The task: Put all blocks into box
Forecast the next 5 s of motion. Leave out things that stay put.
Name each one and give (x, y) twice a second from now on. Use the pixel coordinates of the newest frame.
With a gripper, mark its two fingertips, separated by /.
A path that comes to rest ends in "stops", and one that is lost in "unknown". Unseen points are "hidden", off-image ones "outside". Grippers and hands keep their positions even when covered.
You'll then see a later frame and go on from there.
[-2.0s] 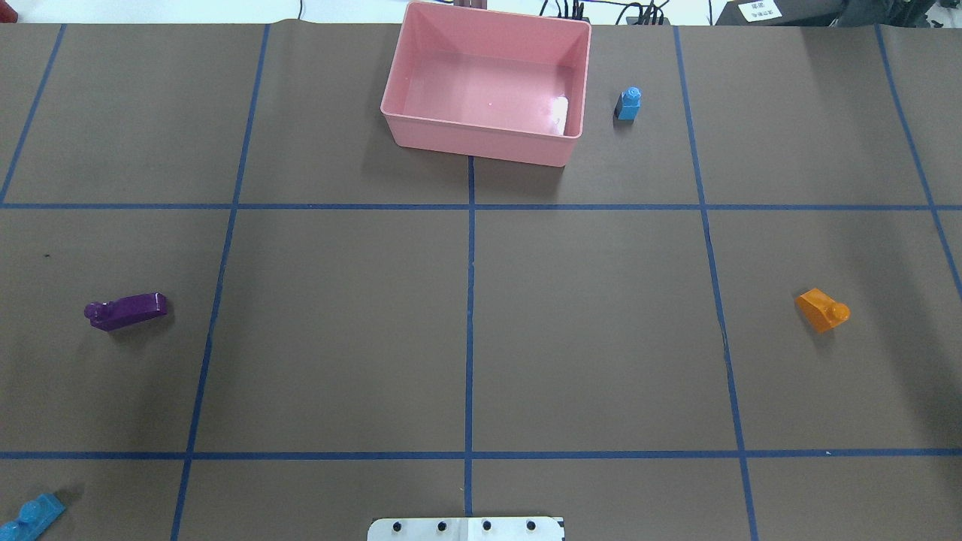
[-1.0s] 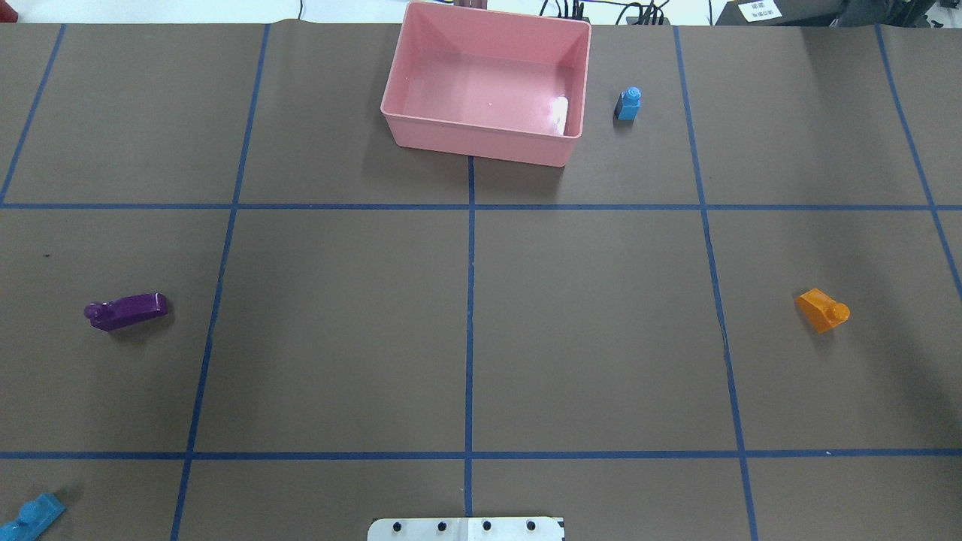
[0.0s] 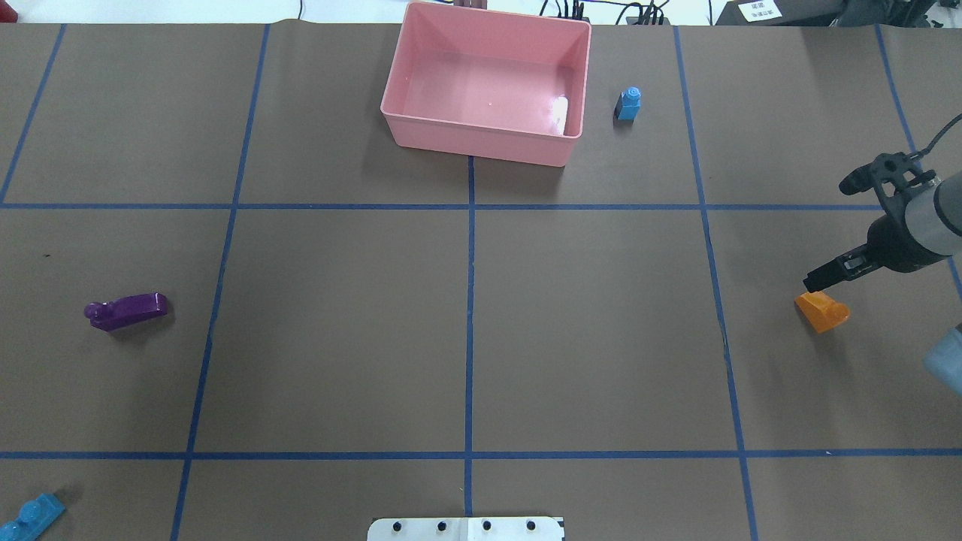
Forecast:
orange block: (822, 310) (822, 309) (822, 309) (825, 301) (845, 247) (856, 191) (804, 115) (696, 93) (633, 75) (609, 68) (590, 56)
robot's left gripper: outside outside outside outside outside outside/(31, 258) (52, 274)/(97, 311) (78, 278)/(117, 312) (91, 280)/(128, 314) (105, 291)/(140, 326) (108, 295)/(141, 327)
robot's right gripper: (809, 287)/(858, 267) (811, 317)/(858, 296) (814, 324)/(849, 307) (819, 320)/(836, 313) (840, 277)/(858, 271) (843, 200)/(861, 200) (785, 124)/(805, 133) (679, 87)/(698, 101) (607, 73)/(628, 89) (594, 68)/(614, 83) (576, 57)/(596, 72)

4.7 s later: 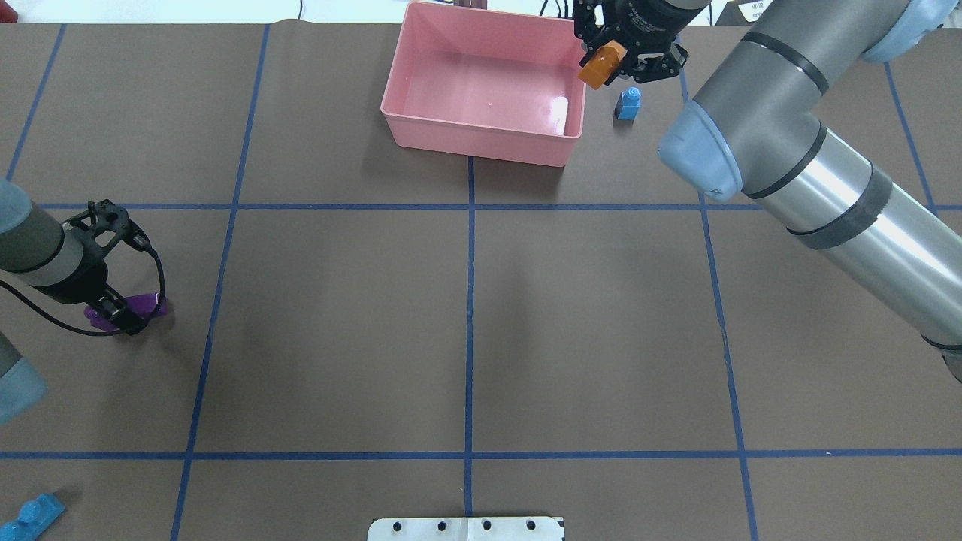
orange block: (601, 63) (580, 50) (557, 36) (535, 33) (522, 54) (496, 91) (481, 108) (481, 108) (481, 108) (481, 108) (495, 110)
purple block: (126, 311) (127, 309) (120, 310) (116, 305) (129, 267) (156, 224) (233, 159) (326, 110) (408, 78) (459, 61) (440, 83)
robot's left gripper: (106, 293)/(141, 328) (115, 301)/(139, 325) (117, 307)/(131, 321) (109, 304)/(124, 319) (122, 269)/(139, 282) (147, 224)/(167, 236) (222, 166)/(245, 173) (351, 88)/(374, 85) (430, 56)/(451, 51) (450, 57)/(470, 52) (447, 64)/(474, 59)
robot's right gripper: (586, 64)/(607, 79) (567, 52)/(588, 66) (547, 37)/(569, 51) (518, 28)/(539, 39) (511, 60)/(530, 68) (498, 58)/(526, 69) (500, 9)/(554, 25) outside/(669, 1) (689, 31)/(740, 26) (677, 70)/(724, 61) (647, 85)/(692, 74)

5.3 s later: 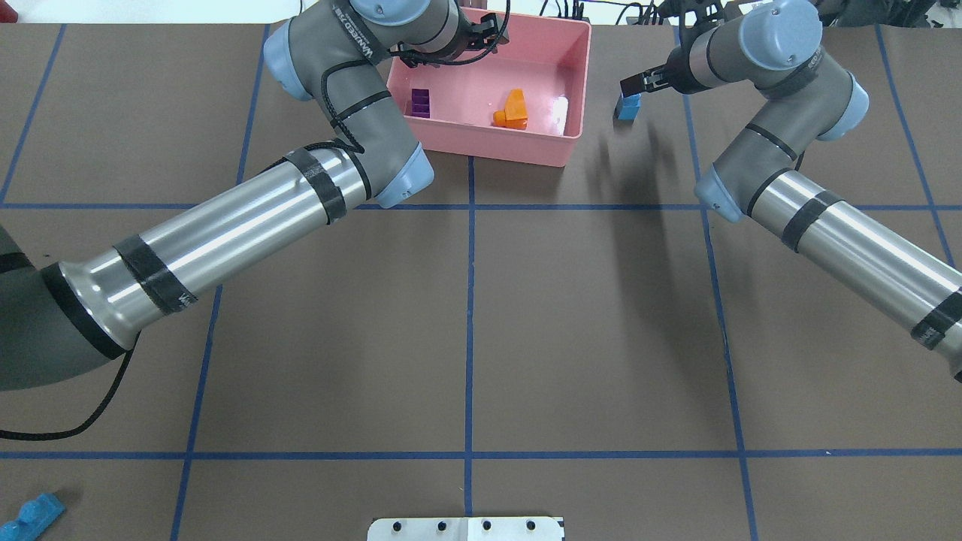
small blue block: (628, 104) (628, 104) (629, 104) (629, 104) (633, 94) (642, 58) (648, 7) (567, 17) (530, 59) (525, 129) hidden
robot's left gripper: (441, 61)/(491, 49) (428, 28)/(484, 11) (348, 11)/outside (284, 39)/(338, 16) (220, 92)/(273, 76) (180, 186)/(234, 178) (121, 269)/(175, 274) (55, 343)/(112, 360) outside/(40, 426) outside/(25, 487) outside/(7, 537)
robot's right gripper: (628, 89)/(672, 77) (618, 91)/(662, 78) (609, 100)/(653, 87) (611, 112)/(652, 100) (623, 109)/(640, 104) (636, 69)/(652, 65) (634, 8)/(652, 9) (552, 17)/(572, 20) (514, 34)/(538, 38) (494, 18)/(548, 30) outside/(589, 10)

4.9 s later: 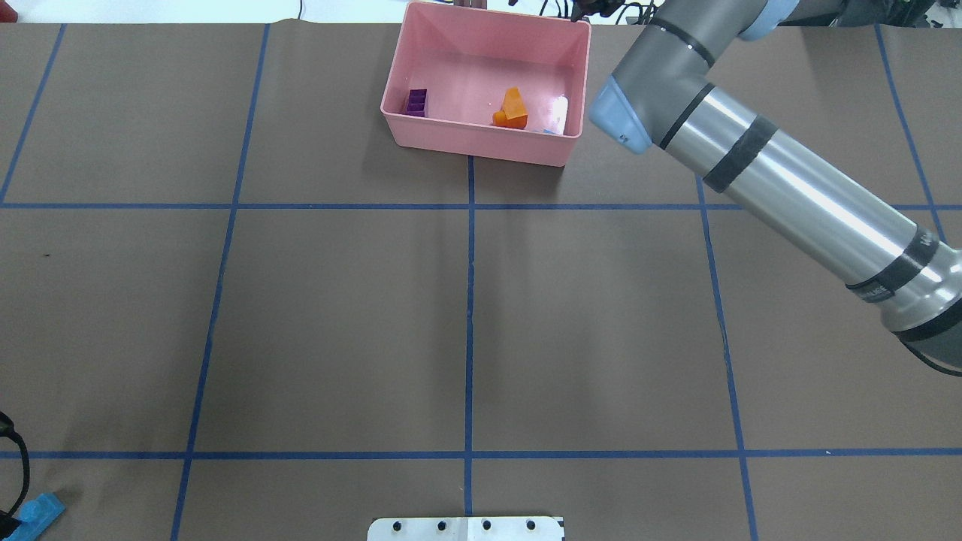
long blue block: (27, 521) (27, 521) (27, 521) (36, 528) (30, 533) (36, 508) (84, 440) (165, 318) (233, 219) (292, 148) (332, 111)
robot's left gripper: outside/(12, 527) outside outside outside outside outside (69, 452)/(86, 457) (166, 311)/(187, 311) (218, 221)/(240, 219) (279, 153)/(303, 148) (320, 111)/(344, 105)
robot's right gripper: outside/(573, 15) (613, 19)/(675, 33) (721, 111)/(788, 109) (785, 163)/(852, 154) (854, 195)/(924, 179) (924, 255)/outside outside outside outside outside outside

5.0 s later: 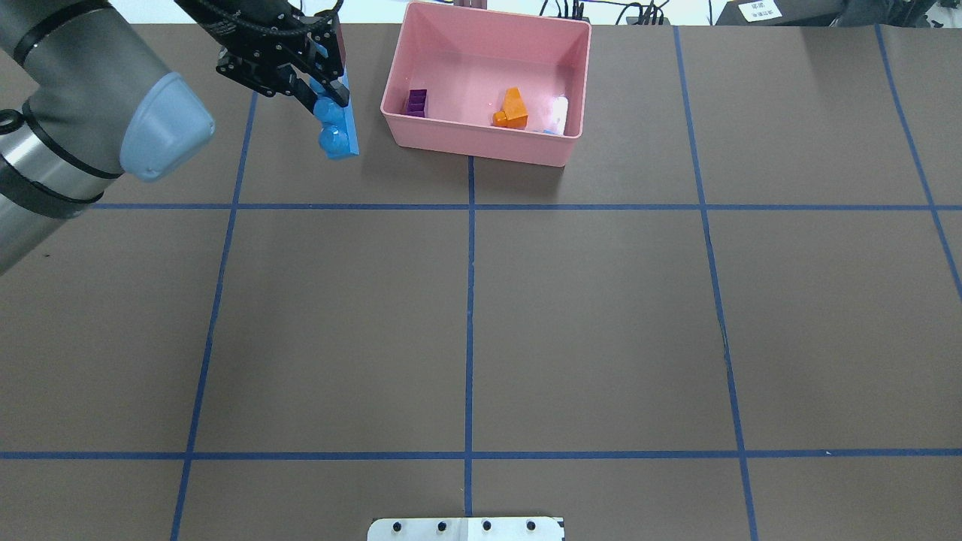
orange block: (511, 110) (511, 110) (511, 110) (511, 110) (511, 110) (513, 107) (523, 92) stops
long blue block: (334, 110) (339, 104) (344, 96) (400, 79) (455, 61) (499, 79) (487, 126) stops
green block: hidden hidden hidden hidden hidden hidden hidden hidden hidden (562, 24) (546, 50)
robot's left gripper: (321, 110)/(345, 104) (326, 103)/(350, 97) (334, 92)/(357, 86) (382, 54)/(406, 47) (450, 24)/(469, 13) (485, 73)/(503, 60) (461, 77)/(509, 45) (384, 39)/(431, 1) (262, 30)/outside (166, 31)/(213, 4) (135, 34)/(183, 8)
robot's right gripper: outside outside outside outside outside outside outside outside (726, 51)/(747, 50) (579, 16)/(600, 16) (517, 31)/(537, 30)

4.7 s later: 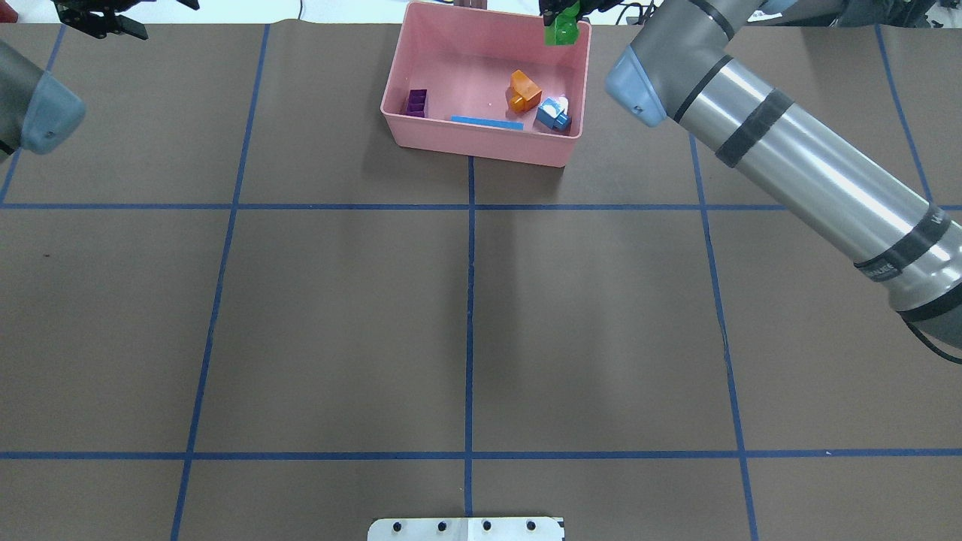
green block: (562, 24) (531, 73) (509, 109) stops
robot's left gripper: (148, 32)/(195, 5) (119, 36)/(168, 11) (98, 40)/(149, 23) outside/(59, 53) outside outside outside outside outside outside outside
robot's right gripper: (547, 21)/(568, 20) (499, 33)/(519, 33) (487, 15)/(539, 15) outside (670, 45)/(728, 41) (778, 81)/(836, 78) (928, 130)/outside outside outside outside outside

